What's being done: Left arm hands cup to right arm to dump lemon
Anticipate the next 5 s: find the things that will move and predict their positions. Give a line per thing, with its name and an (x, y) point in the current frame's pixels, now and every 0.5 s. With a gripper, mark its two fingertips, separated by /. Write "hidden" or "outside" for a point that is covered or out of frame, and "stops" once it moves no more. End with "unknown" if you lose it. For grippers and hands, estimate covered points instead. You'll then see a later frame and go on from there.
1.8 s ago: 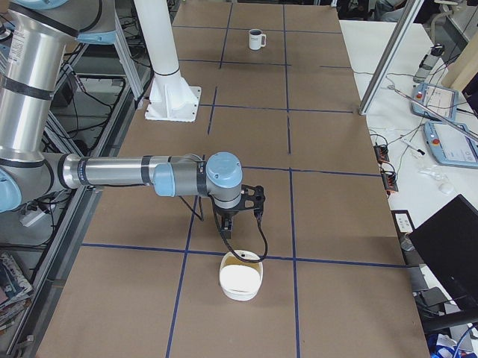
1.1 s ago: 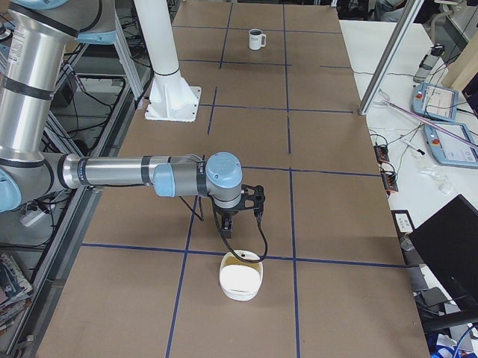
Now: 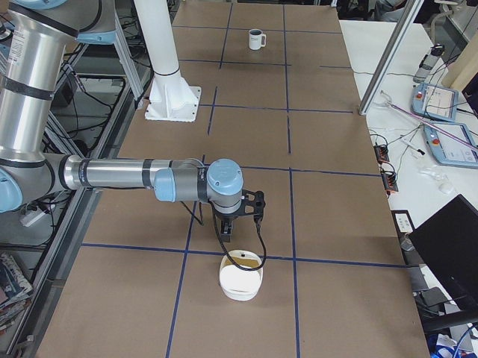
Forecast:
white mug: (256, 40) (256, 40) (256, 40) (256, 40) (256, 40) (257, 41) (264, 43) (271, 49) (274, 61) (277, 73) (276, 81)
robot's left gripper: outside/(254, 1) outside/(255, 4) (258, 12)/(256, 17) (259, 22)/(258, 28) (258, 32)/(257, 39) (258, 38)/(257, 40) (262, 37)/(262, 38) (268, 48)/(268, 48) (270, 58)/(270, 59) (279, 70)/(279, 71) (273, 76)/(274, 77)
robot's right gripper: (230, 211)/(228, 236) (231, 211)/(228, 236) (230, 211)/(228, 236) (229, 205)/(227, 231) (230, 201)/(228, 227) (231, 200)/(231, 226) (236, 189)/(239, 214) (256, 156)/(265, 176) (275, 118)/(286, 134) (266, 96)/(277, 108) (252, 87)/(261, 97)

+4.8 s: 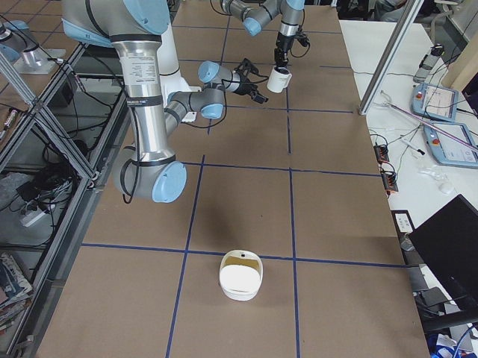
white mug: (279, 80) (273, 82) (268, 85) (264, 86) (262, 85) (260, 85) (261, 91) (265, 103) (269, 115) (272, 131) (272, 152)
robot's left gripper: (276, 75)/(276, 75) (269, 79)/(269, 79) (264, 81)/(265, 81) (261, 81)/(261, 81) (259, 80)/(259, 80) (256, 79)/(256, 79) (253, 75)/(255, 79) (253, 64)/(256, 70) (252, 61)/(255, 66) stops
robot's right gripper: (256, 89)/(266, 100) (249, 85)/(259, 96) (251, 84)/(261, 94) (253, 83)/(262, 93) (255, 81)/(263, 92) (255, 81)/(264, 91) (258, 87)/(266, 96) (261, 91)/(268, 100) (270, 109)/(274, 120) (270, 136)/(272, 150) (272, 153)/(273, 170)

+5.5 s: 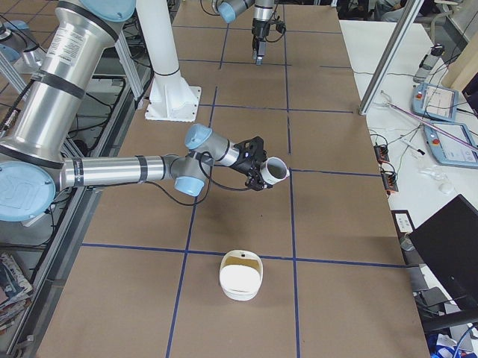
white mug: (273, 172) (260, 211) (255, 220) (252, 226) (251, 230) (253, 229) (254, 229) (261, 223) (277, 207) (296, 184) (314, 160)
robot's right gripper: (273, 167)/(272, 186) (262, 200)/(256, 223) (255, 219)/(244, 238) (258, 224)/(245, 234) (265, 229)/(251, 229) (268, 237)/(255, 227) (267, 237)/(255, 223) (272, 226)/(259, 215) (291, 206)/(277, 202) (318, 173)/(301, 176) (324, 146)/(311, 161)

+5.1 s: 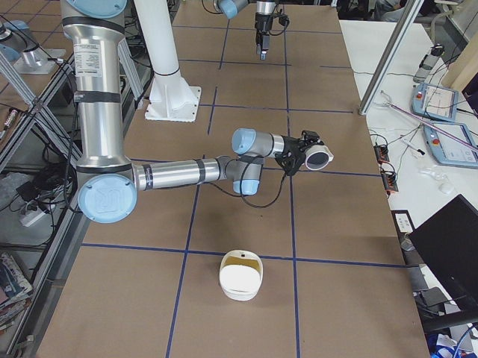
white mug: (317, 157) (302, 126) (285, 96) (267, 82) (263, 79) (263, 78) (263, 78) (263, 77) stops
robot's left gripper: (258, 56)/(262, 61) (262, 54)/(266, 58) (266, 52)/(271, 56) (267, 52)/(272, 57) (266, 52)/(271, 59) (261, 59)/(265, 65) (259, 63)/(262, 69) stops
robot's right gripper: (322, 144)/(311, 160) (306, 117)/(302, 135) (285, 93)/(285, 108) (268, 80)/(269, 92) (264, 79)/(266, 88) (264, 77)/(267, 85) (264, 77)/(267, 85) (264, 77)/(266, 84) (263, 76)/(265, 84) (262, 76)/(265, 84) (261, 79)/(264, 88)

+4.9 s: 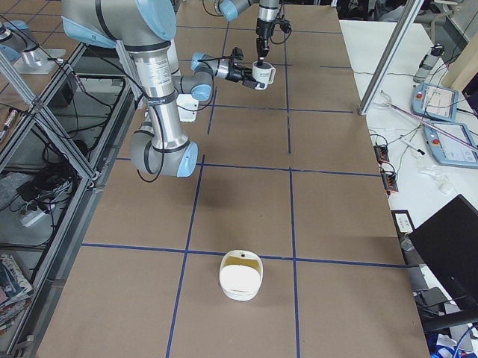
white mug: (262, 75) (264, 60) (267, 46) (266, 38) (266, 30) (265, 31) (263, 33) (261, 36) (259, 39) stops
robot's left gripper: (259, 66)/(259, 66) (267, 51)/(268, 51) (264, 36)/(264, 37) (260, 23)/(260, 24) (266, 21)/(266, 22) (265, 25)/(265, 26) (264, 27)/(264, 27) (261, 32)/(261, 32) (260, 33)/(260, 34) (259, 30)/(258, 33) (265, 12)/(262, 17)
robot's right gripper: (261, 79)/(264, 87) (258, 83)/(262, 91) (262, 91)/(266, 100) (271, 101)/(277, 112) (286, 124)/(294, 138) (290, 147)/(299, 164) (287, 147)/(296, 165) (287, 145)/(296, 163) (287, 144)/(296, 162) (284, 144)/(293, 162) (267, 156)/(273, 177)

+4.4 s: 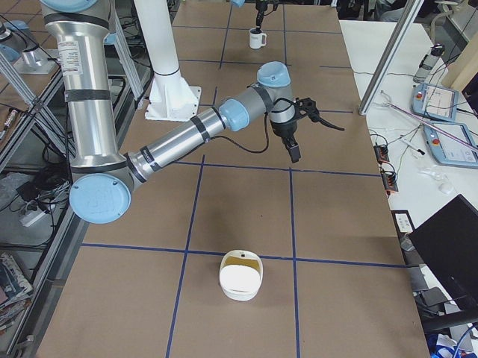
robot's left gripper: (259, 32)/(258, 34) (264, 16)/(261, 21) outside/(261, 1) outside stops
robot's right gripper: (286, 144)/(295, 162) (271, 153)/(278, 173) (245, 176)/(250, 198) (226, 192)/(229, 215) (222, 195)/(224, 219) (222, 204)/(222, 229) (224, 203)/(222, 228) stops

